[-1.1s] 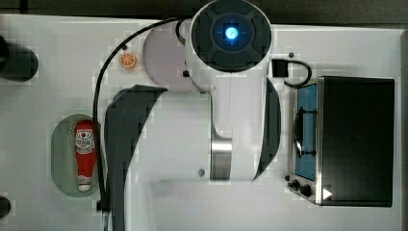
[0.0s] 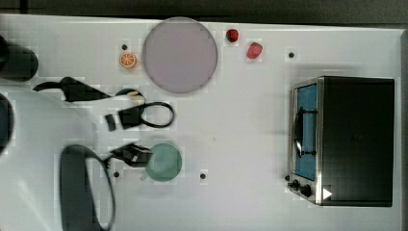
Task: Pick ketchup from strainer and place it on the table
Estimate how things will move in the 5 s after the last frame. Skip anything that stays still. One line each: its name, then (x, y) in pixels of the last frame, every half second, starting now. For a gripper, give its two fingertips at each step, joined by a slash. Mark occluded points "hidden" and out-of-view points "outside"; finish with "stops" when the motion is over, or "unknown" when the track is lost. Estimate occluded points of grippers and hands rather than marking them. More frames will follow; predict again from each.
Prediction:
red ketchup bottle: hidden hidden (86, 153) (86, 153) (86, 153) (85, 152) (85, 147) (95, 133) (105, 119) (132, 98) hidden
gripper: (139, 151)/(100, 132) (93, 158)/(56, 150) (68, 162)/(32, 161) (85, 160)/(53, 160) (91, 161)/(61, 159) (98, 158)/(74, 157) (92, 156)/(74, 155) (77, 150)/(55, 148) (80, 139)/(55, 136) (158, 107)/(135, 101) (252, 110)/(229, 100)

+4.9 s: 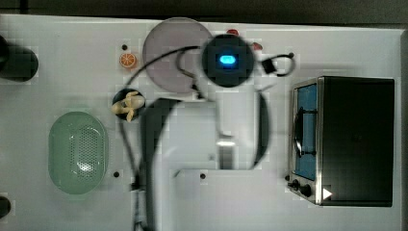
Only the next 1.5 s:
gripper: (237, 105)/(214, 96) (258, 129)/(238, 120) (233, 141)/(215, 134) (235, 142)/(210, 133)

